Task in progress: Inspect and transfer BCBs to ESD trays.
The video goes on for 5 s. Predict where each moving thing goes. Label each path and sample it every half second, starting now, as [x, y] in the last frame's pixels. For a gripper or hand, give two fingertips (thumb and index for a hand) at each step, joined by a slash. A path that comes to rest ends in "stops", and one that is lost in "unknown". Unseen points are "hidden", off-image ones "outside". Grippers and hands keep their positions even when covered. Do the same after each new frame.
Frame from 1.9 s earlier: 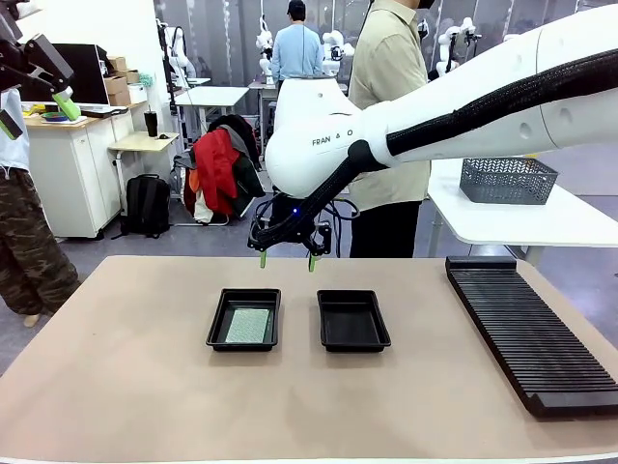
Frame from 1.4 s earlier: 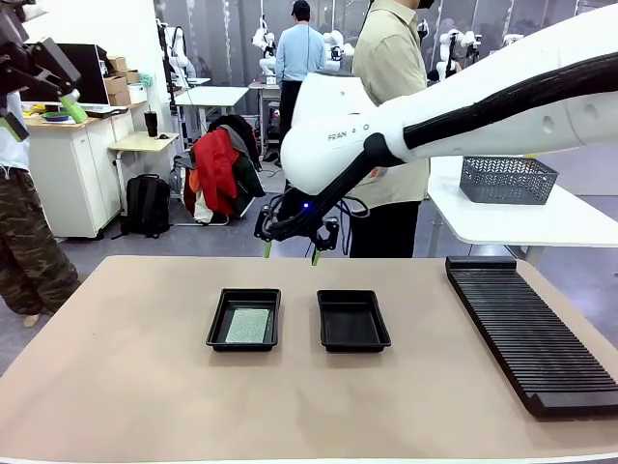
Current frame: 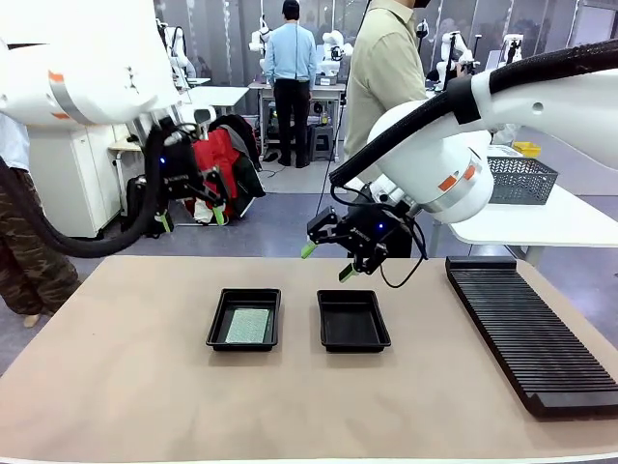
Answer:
robot's left gripper: [219, 223]/[173, 229] [226, 254]/[183, 256] [235, 278]/[194, 278] [240, 290]/[200, 291] [242, 306]/[203, 306] [238, 316]/[199, 316] [238, 317]/[200, 317] [236, 319]/[202, 319] [231, 320]/[206, 320] [226, 322]/[211, 322] [222, 319]/[217, 319]
robot's right gripper: [338, 278]/[303, 255] [337, 284]/[303, 260] [334, 287]/[302, 262] stops

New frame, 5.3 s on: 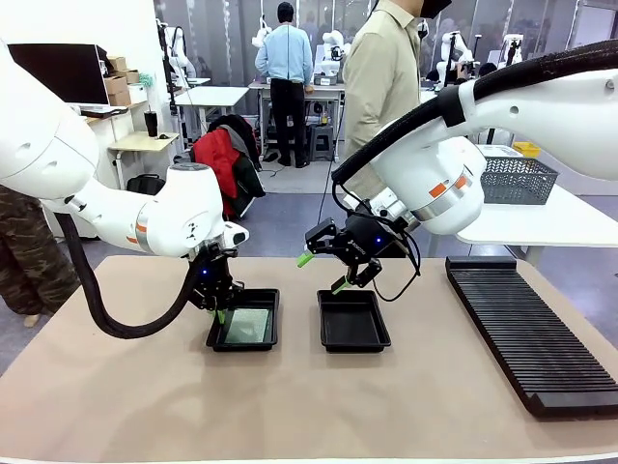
black plastic tray: [244, 319] [244, 320] [244, 320] [238, 315] [213, 310] [183, 306] [137, 313] [123, 316] [124, 321] stops
pale green circuit board: [247, 326] [247, 326] [247, 326] [240, 321] [217, 317] [189, 313] [144, 320] [131, 323] [131, 328] stops
hand on the left: outside [516, 184]/[520, 190] [509, 182]/[515, 188] [516, 152]/[519, 157] outside outside outside outside outside outside outside
robot's left gripper: [219, 320]/[219, 320] [220, 320]/[219, 320] [220, 320]/[219, 320] [213, 311]/[212, 312] [202, 302]/[201, 302] [166, 306]/[165, 306] [116, 313]/[115, 313] [103, 317]/[102, 317] [105, 322]/[104, 322] [108, 321]/[102, 322] [108, 314]/[85, 318]

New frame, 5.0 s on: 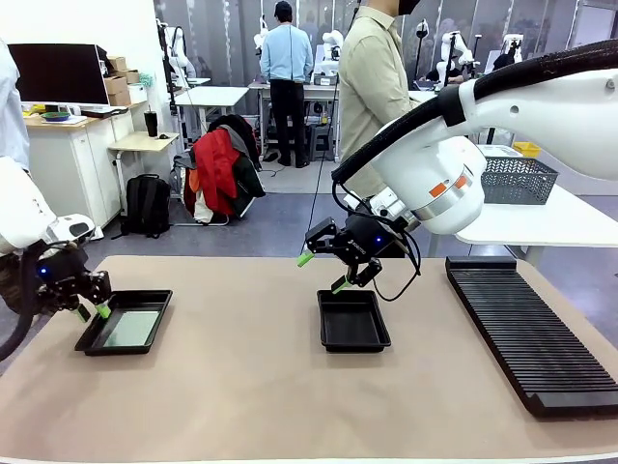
hand on the left: outside outside outside outside outside outside outside outside outside [377, 190]/[378, 199] [314, 228]/[309, 234]
robot's left gripper: [108, 314]/[85, 318] [92, 294]/[50, 296] [79, 273]/[31, 273] [72, 262]/[22, 261] stops

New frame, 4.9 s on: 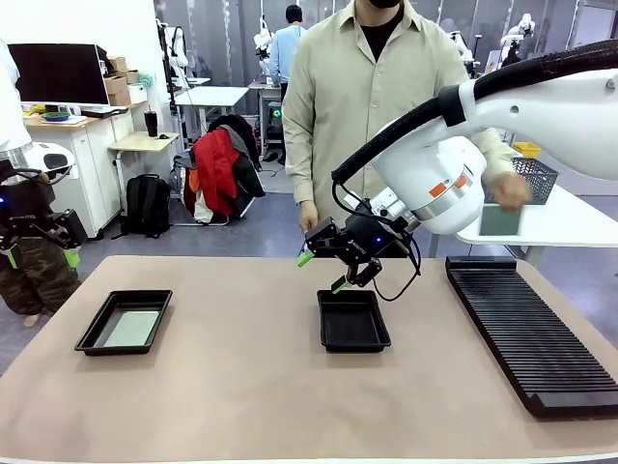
dark green circuit board: [500, 219] [508, 256] [516, 292] [518, 301] stops
hand on the left: [315, 228]/[309, 234] [313, 228]/[308, 233] [311, 228]/[306, 232] [308, 232]/[304, 236] [299, 246]/[294, 251] [301, 255]/[295, 261] [321, 255]/[314, 261] [371, 242]/[365, 249] [405, 230]/[401, 237] [414, 229]/[409, 234] [413, 234]/[407, 240]
hand on the right: [501, 205]/[508, 211] [509, 242]/[516, 248] [518, 280]/[525, 285] [503, 254]/[512, 259] outside outside [410, 205]/[411, 212] outside outside outside outside
robot's right gripper: [331, 289]/[299, 264] [331, 289]/[299, 264] [331, 289]/[299, 264] [331, 289]/[299, 264] [331, 289]/[299, 264] [346, 288]/[313, 267] [412, 268]/[379, 253] [513, 235]/[487, 231] [574, 195]/[572, 211] [600, 171]/outside [612, 151]/outside

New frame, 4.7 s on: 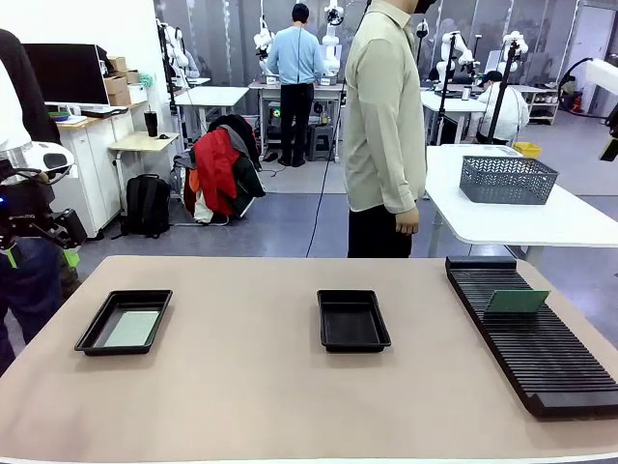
hand on the left: [417, 229]/[411, 234] [409, 238]/[404, 244] [406, 247]/[398, 253] [407, 249]/[399, 255] [410, 246]/[401, 256] [425, 226]/[408, 255] [425, 234]/[408, 249] [423, 229]/[406, 249] [417, 237]/[405, 247] [417, 242]/[408, 250] [424, 236]/[411, 249]
robot's right gripper: [606, 161]/outside [613, 150]/outside [612, 151]/outside [608, 155]/outside [570, 191]/[598, 223] [537, 226]/[561, 257] [515, 250]/[536, 279] [511, 271]/[530, 299] [514, 283]/[532, 310] stops

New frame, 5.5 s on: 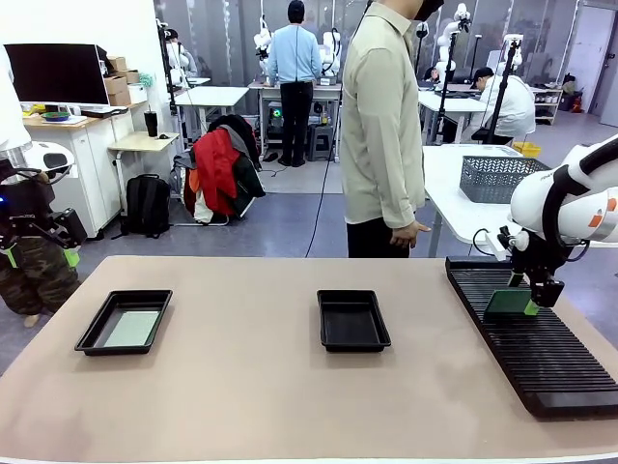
dark green circuit board: [518, 302] [518, 302] [518, 302] [518, 302] [517, 301] [517, 300] [520, 295] [547, 260] [586, 217] [607, 193] [610, 186]
hand on the left: [431, 230]/[413, 247] [417, 238]/[407, 248] [411, 241]/[404, 249] [416, 233]/[404, 248] [424, 226]/[403, 249] [421, 229]/[403, 249] [412, 241]/[404, 250] [416, 236]/[405, 247] [421, 225]/[405, 239] [414, 223]/[404, 235] [413, 220]/[404, 231]
robot's right gripper: [514, 288]/[529, 313] [517, 291]/[529, 311] [517, 292]/[525, 307] [518, 296]/[524, 306] [520, 301]/[523, 305] [521, 303]/[522, 303] [524, 297]/[525, 298] [548, 266]/[548, 267] [591, 220]/[592, 221] [613, 189]/[614, 190] [613, 188]/[614, 189]

